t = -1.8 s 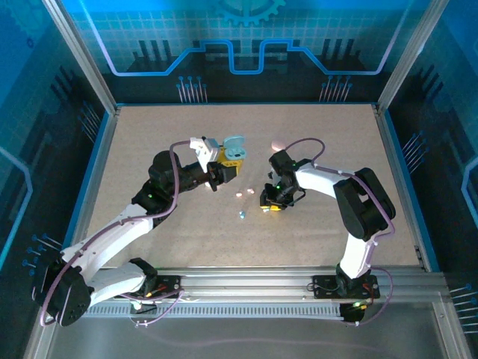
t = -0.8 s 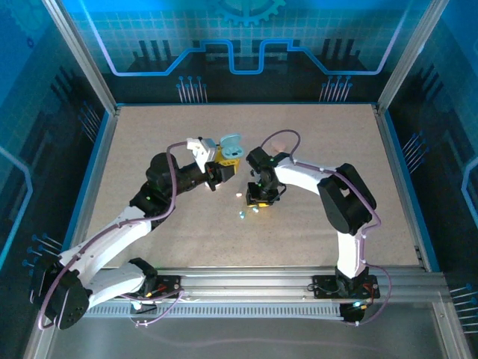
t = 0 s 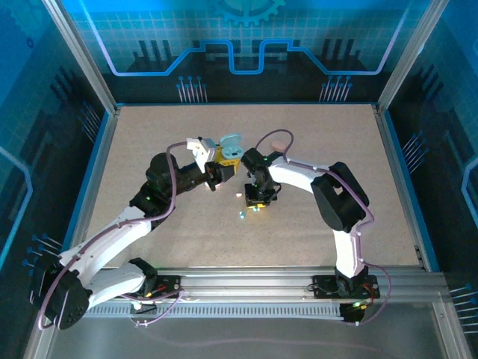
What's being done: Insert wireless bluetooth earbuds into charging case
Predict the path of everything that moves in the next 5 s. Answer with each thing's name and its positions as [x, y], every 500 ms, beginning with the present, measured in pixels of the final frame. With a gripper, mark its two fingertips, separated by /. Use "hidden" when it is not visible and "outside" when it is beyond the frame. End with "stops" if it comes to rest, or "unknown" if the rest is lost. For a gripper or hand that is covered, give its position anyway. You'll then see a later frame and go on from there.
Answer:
blue charging case: [232, 147] [232, 147] [232, 147] [234, 149] [241, 152] [248, 157] [253, 160] [253, 160] [252, 160] [248, 157] [237, 151]
blue earbud: [256, 209] [256, 209] [257, 208] [264, 185] [266, 170] [263, 167] [260, 165] [258, 163] [257, 164] [253, 162] [242, 155]
robot's left gripper: [231, 149]/[238, 157] [231, 149]/[238, 157] [231, 150]/[238, 158] [231, 149]/[238, 156] [242, 157]/[247, 164] [250, 161]/[255, 170] [253, 162]/[258, 171] [253, 160]/[258, 169] [253, 161]/[258, 170] [250, 157]/[255, 166] [234, 147]/[241, 155]
robot's right gripper: [250, 203]/[256, 203] [251, 205]/[257, 204] [252, 204]/[256, 204] [264, 171]/[266, 173] [269, 154]/[270, 156] [264, 155]/[265, 156] [259, 154]/[260, 156] [257, 153]/[259, 155] [257, 153]/[261, 155] [263, 148]/[270, 151] [275, 169]/[282, 173]

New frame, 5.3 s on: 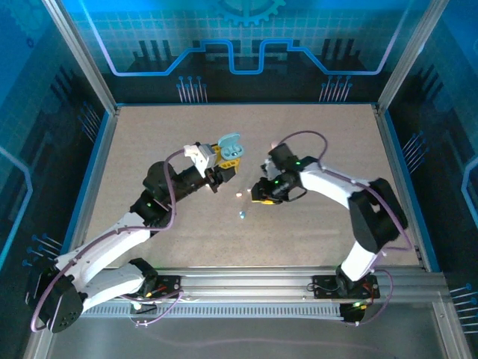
blue earbud: [242, 215] [242, 215] [243, 215] [247, 217] [252, 219] [253, 219] [254, 219] [255, 220] [256, 221] [256, 220] [259, 211]
robot's right gripper: [253, 196]/[261, 199] [237, 203]/[246, 202] [238, 209]/[247, 207] [246, 211]/[252, 210] [257, 212]/[264, 211] [243, 207]/[252, 205] [244, 215]/[253, 213] [249, 217]/[256, 215] [250, 216]/[256, 214] [251, 217]/[257, 215] [253, 212]/[257, 211]

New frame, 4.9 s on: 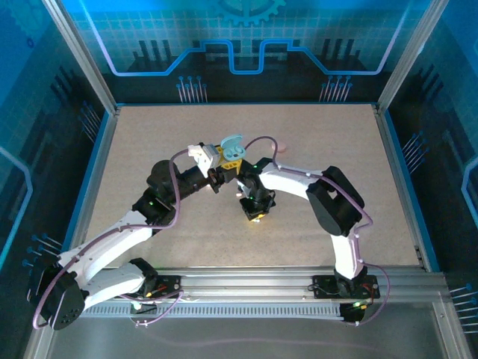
blue charging case: [233, 149] [235, 149] [242, 152] [253, 158] [261, 162] stops
blue earbud: [238, 153] [240, 153] [247, 155] [255, 159] hidden hidden hidden hidden hidden hidden hidden
blue earbud: [256, 220] [262, 191] [262, 174] [262, 168] [260, 165] [259, 165] [258, 166] hidden hidden hidden hidden
robot's left gripper: [232, 149]/[239, 157] [233, 149]/[240, 157] [240, 151]/[246, 159] [257, 159]/[263, 167] [263, 161]/[269, 170] stops
robot's right gripper: [252, 216]/[256, 215] [259, 180]/[262, 181] [261, 166]/[262, 167] [263, 158]/[264, 160] [260, 156]/[263, 157] [259, 158]/[262, 158] stops

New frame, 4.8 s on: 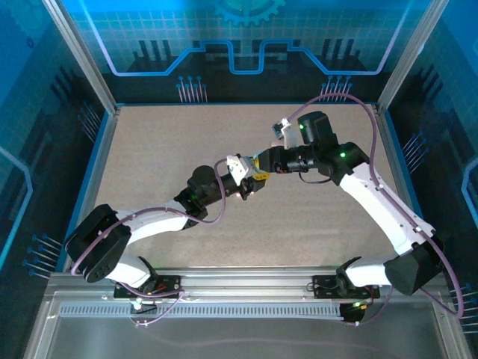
blue charging case: [261, 164] [261, 163] [261, 162] [263, 162] [272, 173] [272, 173] [268, 168] [265, 164] [263, 161] [268, 159] [275, 164]
blue earbud: hidden hidden hidden [267, 165] [276, 177] [276, 177] hidden hidden hidden hidden hidden
blue earbud: hidden hidden hidden [259, 168] [267, 176] [267, 176] hidden hidden hidden hidden hidden
robot's left gripper: [263, 161]/[269, 170] [263, 160]/[269, 169] [263, 160]/[269, 168] [263, 162]/[269, 171] [273, 172]/[276, 181] [273, 172]/[276, 182] [269, 166]/[273, 175] [266, 159]/[270, 168] [265, 157]/[269, 166] [262, 155]/[269, 168] [250, 150]/[262, 168]
robot's right gripper: [256, 159]/[262, 159] [257, 158]/[263, 158] [258, 157]/[265, 158] [285, 145]/[295, 146] [294, 144]/[304, 151] [279, 149]/[289, 156] [275, 152]/[283, 158] [268, 153]/[274, 160] [261, 157]/[264, 163] [263, 157]/[265, 161] [287, 151]/[290, 155]

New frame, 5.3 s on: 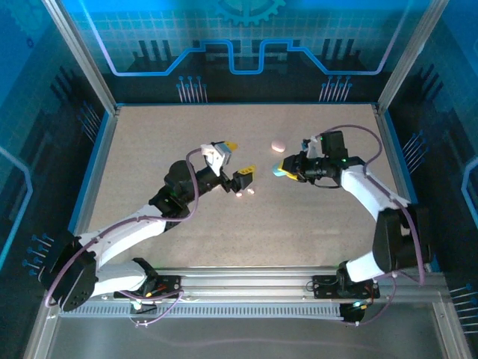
blue charging case: [280, 170] [260, 171] [240, 173] stops
robot's left gripper: [235, 144]/[254, 163] [209, 138]/[235, 148] [201, 140]/[228, 146] [202, 141]/[229, 149] [203, 145]/[229, 152] [205, 146]/[230, 154] [206, 145]/[232, 153] [206, 145]/[232, 153] [206, 144]/[231, 152] [207, 145]/[232, 153] [216, 142]/[235, 149]
robot's right gripper: [281, 165]/[284, 169] [250, 163]/[254, 166] [238, 168]/[243, 171] [239, 169]/[249, 174] [255, 152]/[268, 156] [270, 127]/[284, 128] [267, 136]/[282, 136] [269, 145]/[282, 144] [272, 147]/[282, 145] [273, 147]/[281, 146] [281, 148]/[290, 146]

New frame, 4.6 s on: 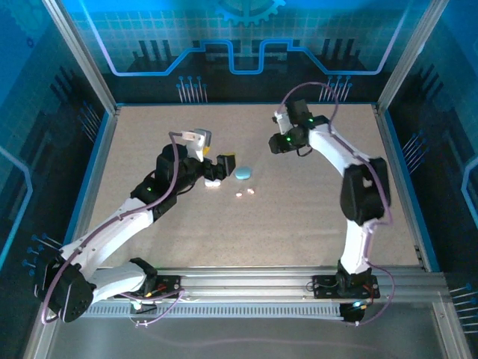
pink charging case: hidden hidden hidden [278, 163] [276, 165] [276, 165] [277, 162] [276, 159] [276, 159] [274, 160] [265, 167]
robot's left gripper: [208, 145]/[232, 153] [217, 142]/[236, 148] [230, 140]/[246, 146] [260, 149]/[270, 157] [271, 156]/[279, 163] [275, 160]/[279, 163] [271, 152]/[275, 154] [272, 152]/[275, 154] [272, 152]/[275, 154] [271, 152]/[276, 154] [262, 159]/[266, 171]
robot's right gripper: [273, 144]/[282, 143] [283, 151]/[292, 149] [280, 162]/[288, 154] [276, 165]/[283, 156] [274, 168]/[282, 159] [272, 166]/[280, 157] [279, 172]/[292, 159] [275, 164]/[286, 150] [273, 163]/[284, 150] [275, 162]/[281, 153] [265, 173]/[268, 165]

